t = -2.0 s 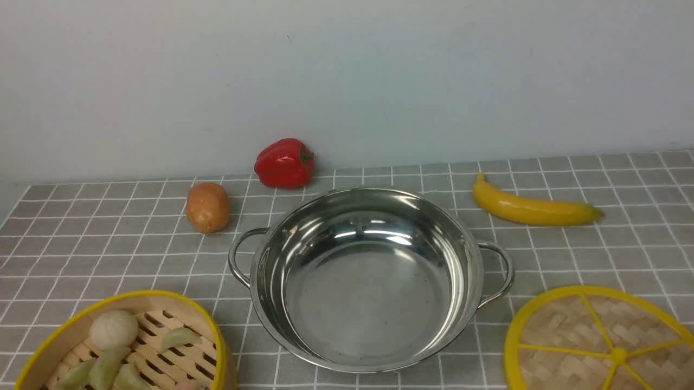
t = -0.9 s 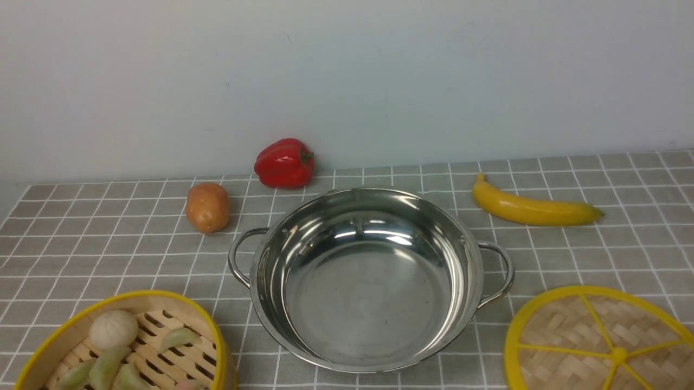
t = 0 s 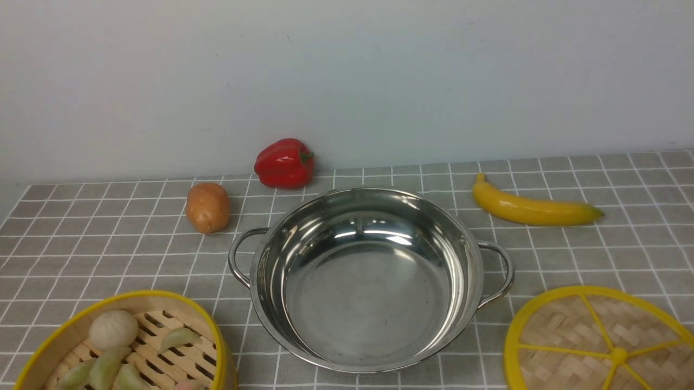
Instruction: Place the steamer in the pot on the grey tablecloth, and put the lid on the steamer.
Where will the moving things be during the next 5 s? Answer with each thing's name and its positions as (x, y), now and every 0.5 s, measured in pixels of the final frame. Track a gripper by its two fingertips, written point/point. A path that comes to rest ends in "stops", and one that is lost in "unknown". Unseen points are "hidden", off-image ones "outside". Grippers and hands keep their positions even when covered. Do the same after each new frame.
robot's left gripper: outside outside (3, 251)/(57, 254) (137, 308)/(170, 299) (189, 256)/(219, 257) outside outside/(30, 197) outside/(25, 177) outside (139, 358)/(162, 362) (177, 331)/(203, 325)

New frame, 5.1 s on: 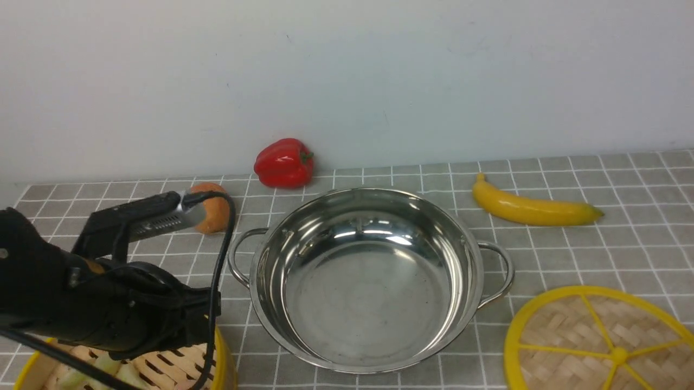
bamboo steamer with dumplings: (123, 377) (123, 377) (123, 377) (122, 377) (117, 377) (100, 375) (72, 340) (87, 316) (215, 186) (322, 241) (359, 275)
robot's left gripper: (184, 335)/(209, 330) (207, 356)/(230, 351) (213, 374)/(236, 369) (218, 369)/(234, 366) (221, 374)/(229, 372) (207, 385)/(214, 385) (152, 346)/(159, 347) (153, 331)/(159, 334) (271, 231)/(276, 237) (352, 291)/(356, 298) (382, 329)/(384, 336)

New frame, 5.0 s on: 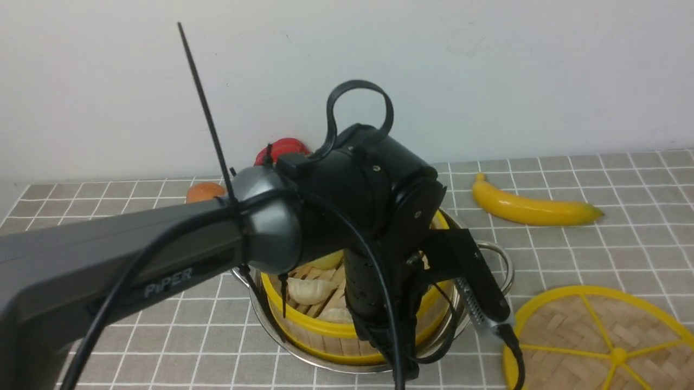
robot's left gripper: (382, 329)/(384, 336) (392, 334)/(394, 341) (393, 338)/(395, 345) (387, 323)/(400, 359) (378, 314)/(395, 364) (376, 312)/(393, 362) (428, 245)/(455, 293) (554, 1)/(554, 1) outside (132, 133)/(136, 134) (57, 375)/(65, 376)

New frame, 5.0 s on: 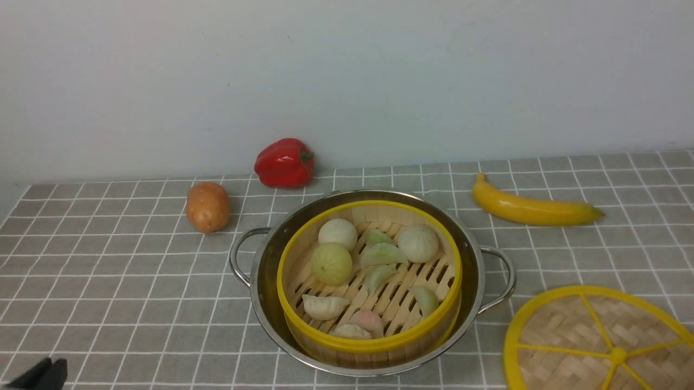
woven lid with yellow rim: (617, 361) (617, 361) (617, 361) (617, 361) (617, 361) (617, 361) (617, 361) (617, 361) (618, 362) (624, 357) (631, 298)
robot's left gripper: (59, 366)/(67, 367) outside outside outside outside outside stops
robot's right gripper: outside outside outside outside outside outside (664, 308)/(686, 301) (622, 352)/(642, 344) (616, 360)/(634, 352) (629, 367)/(640, 362) (631, 257)/(643, 251)

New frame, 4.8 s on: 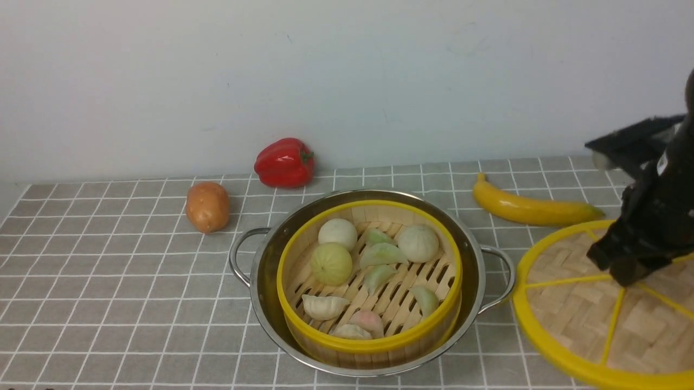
woven lid with yellow rim: (628, 307) (639, 282) (650, 255) (580, 193) (459, 212) (419, 222) (396, 242) (378, 266) (367, 239) (361, 242) (368, 252)
robot's right gripper: (625, 282)/(637, 277) (639, 254)/(652, 248) (650, 228)/(663, 222) (583, 166)/(595, 160) (458, 192)/(463, 181) (413, 204)/(416, 193) (393, 218)/(393, 206) (374, 257)/(373, 245) (370, 221)/(370, 209) (363, 222)/(365, 211) (365, 230)/(368, 220)

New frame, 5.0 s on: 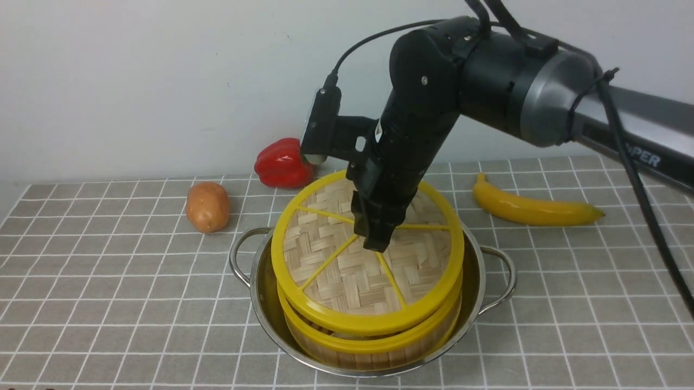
woven lid with yellow rim: (368, 252) (365, 236) (362, 219) (366, 268) (383, 249) (376, 256) (378, 254) (375, 253) (366, 255) (362, 254) (359, 252)
robot's right gripper: (365, 230)/(368, 220) (368, 209)/(372, 198) (364, 144)/(378, 140) (385, 227)/(398, 223) (388, 214)/(398, 206) (375, 236)/(383, 227) (378, 228)/(384, 217) (367, 236)/(372, 225) (365, 233)/(368, 222) (364, 246)/(366, 235) (365, 250)/(366, 238)

